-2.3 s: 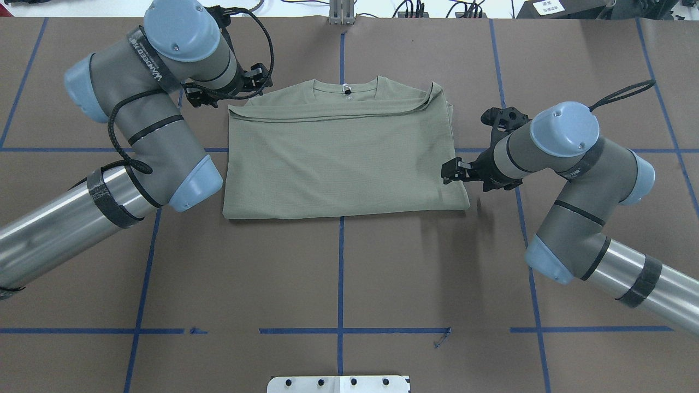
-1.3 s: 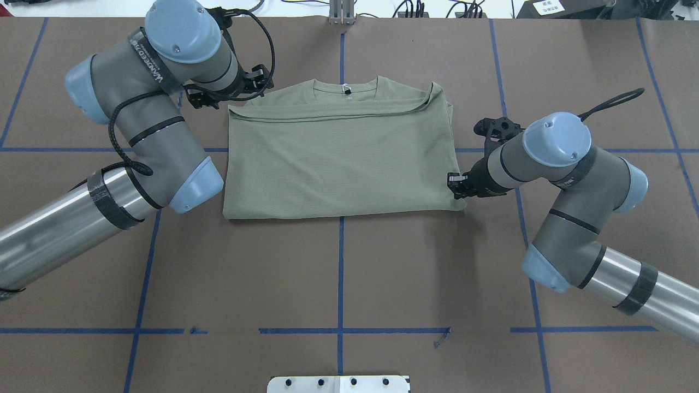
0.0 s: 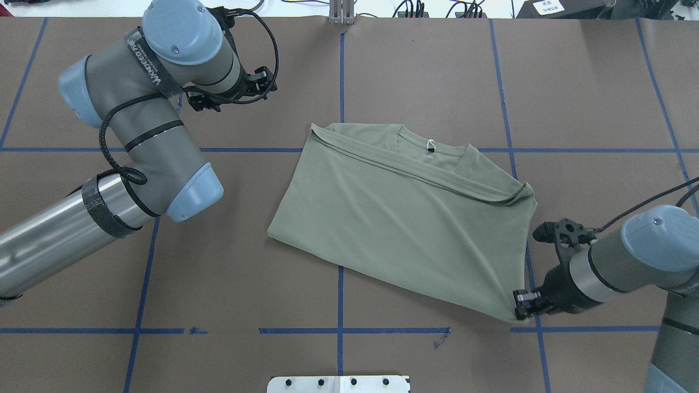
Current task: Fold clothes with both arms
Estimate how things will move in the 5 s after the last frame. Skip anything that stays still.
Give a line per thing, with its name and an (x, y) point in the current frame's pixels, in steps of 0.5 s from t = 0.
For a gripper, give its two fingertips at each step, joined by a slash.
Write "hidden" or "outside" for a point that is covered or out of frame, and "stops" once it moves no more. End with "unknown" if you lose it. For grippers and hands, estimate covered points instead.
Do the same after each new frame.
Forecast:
olive green shirt: (411, 216) (427, 241) (443, 265) (451, 278) (451, 278) (451, 278) (451, 278) (451, 278) (442, 273) (428, 265) (393, 241)
robot's left gripper: (221, 107)/(263, 96) (221, 105)/(264, 94) (232, 115)/(275, 105) (269, 190)/(311, 178) (302, 268)/(342, 251) (301, 274)/(340, 257) (299, 275)/(333, 259) (301, 274)/(329, 261) (315, 268)/(318, 267) (302, 236)/(304, 235) (270, 186)/(272, 185)
robot's right gripper: (515, 308)/(515, 308) outside outside (521, 319)/(561, 322) (533, 268)/(572, 275) (535, 262)/(573, 270) (535, 261)/(574, 269) (535, 261)/(574, 269) (536, 260)/(575, 268) (532, 256)/(570, 264) (526, 250)/(564, 258)

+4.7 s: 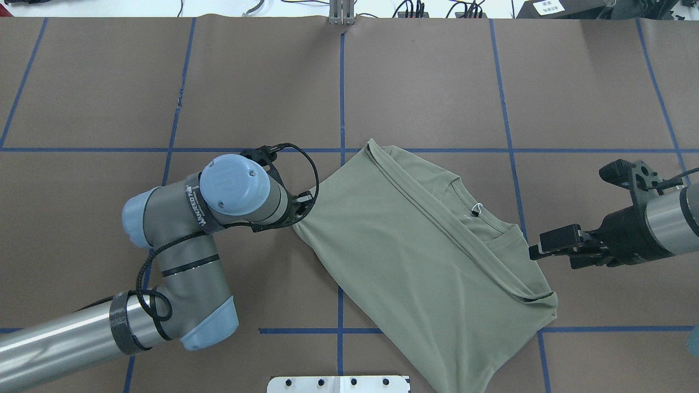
olive green shirt: (424, 262) (380, 232) (362, 215) (353, 198) (346, 180) (343, 170) stops
robot's left gripper: (294, 220)/(296, 219) (261, 172)/(263, 172) (257, 121)/(259, 121) (285, 76)/(287, 76) (291, 63)/(299, 61) (263, 62)/(297, 56) (239, 85)/(275, 78) (218, 111)/(258, 105) (211, 118)/(252, 112) stops
robot's right gripper: (531, 254)/(569, 263) (524, 249)/(562, 257) (524, 247)/(561, 256) (524, 248)/(562, 257) (524, 247)/(562, 256) (516, 241)/(554, 249) (480, 227)/(518, 232) (403, 226)/(445, 222) (383, 242)/(420, 230) (382, 252)/(412, 241) (386, 257)/(402, 250)

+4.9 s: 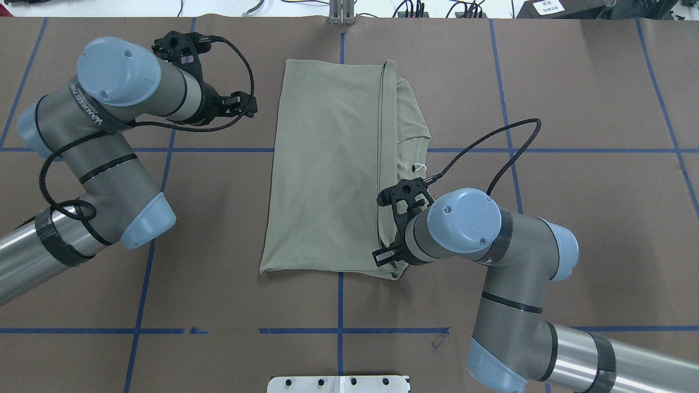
olive green shirt: (343, 170) (343, 170) (343, 170) (343, 170) (349, 174) (363, 182) stops
robot's left gripper: (210, 119)/(251, 113) (211, 121)/(252, 115) (213, 124)/(253, 118) (214, 125)/(254, 119) (215, 127)/(255, 121) (217, 131)/(257, 125) (220, 134)/(260, 129) (248, 176)/(287, 166) (285, 248)/(323, 231) (288, 273)/(324, 251) (284, 282)/(319, 261)
robot's right gripper: (386, 256)/(403, 250) (388, 256)/(404, 250) (392, 255)/(403, 251) (400, 253)/(400, 253) (422, 261)/(422, 261) (458, 275)/(458, 275) (453, 272)/(460, 269) (436, 258)/(473, 246) (434, 249)/(474, 238) stops

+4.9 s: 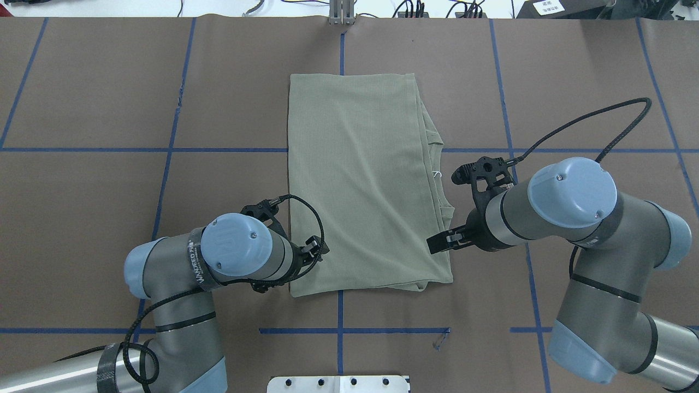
robot's left gripper: (284, 280)/(319, 258) (287, 296)/(322, 275) (287, 296)/(322, 275) (288, 293)/(320, 273) (299, 289)/(315, 280) (305, 287)/(310, 284) (311, 286)/(313, 285) stops
robot's right gripper: (434, 247)/(474, 237) (434, 247)/(475, 236) (435, 246)/(475, 236) (436, 246)/(476, 236) (436, 246)/(476, 235) (436, 246)/(476, 235) (426, 256)/(468, 254) (407, 270)/(449, 285) (416, 272)/(456, 292) (410, 272)/(448, 292) (409, 278)/(448, 297)

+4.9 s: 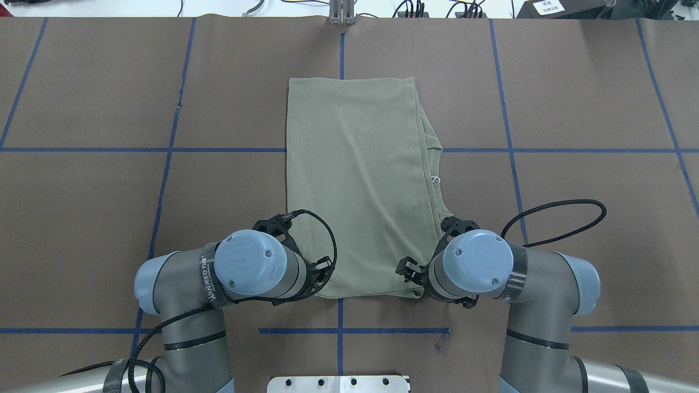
olive green shirt: (363, 190) (363, 190) (363, 190) (363, 191) (363, 192) (363, 192) (357, 218) (353, 248) (352, 240) (353, 218) (353, 211)
robot's left gripper: (314, 286)/(316, 284) (314, 286)/(316, 284) (313, 286)/(316, 284) (313, 286)/(315, 284) (313, 286)/(315, 284) (311, 287)/(313, 285) (301, 312)/(303, 311) (286, 346)/(289, 345) (287, 322)/(290, 321) (283, 252)/(285, 251) (282, 214)/(285, 213)
robot's right gripper: (409, 278)/(448, 297) (412, 280)/(450, 299) (414, 281)/(445, 297) (418, 285)/(435, 294) (416, 282)/(418, 283) (412, 279)/(414, 280) (407, 299)/(409, 301) (411, 338)/(413, 339) (405, 303)/(408, 304) (395, 236)/(397, 237) (394, 194)/(396, 195)

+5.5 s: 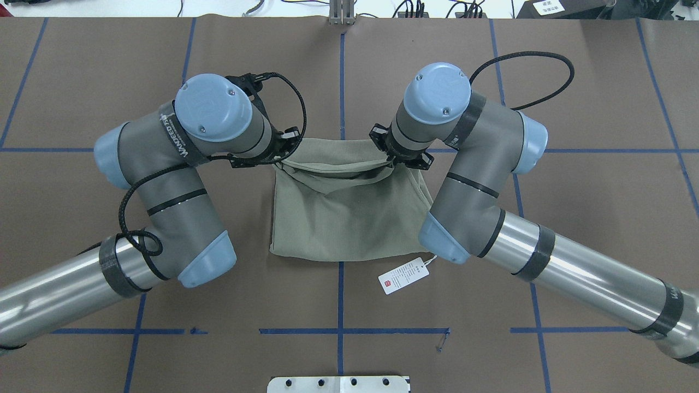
robot's left gripper: (274, 158)/(281, 156) (226, 120)/(265, 108) (194, 105)/(237, 97) (61, 67)/(108, 77) outside outside outside outside outside outside outside
robot's right gripper: (391, 159)/(395, 161) (398, 123)/(428, 139) (444, 87)/(482, 101) (586, 66)/(628, 64) outside outside outside outside outside outside outside

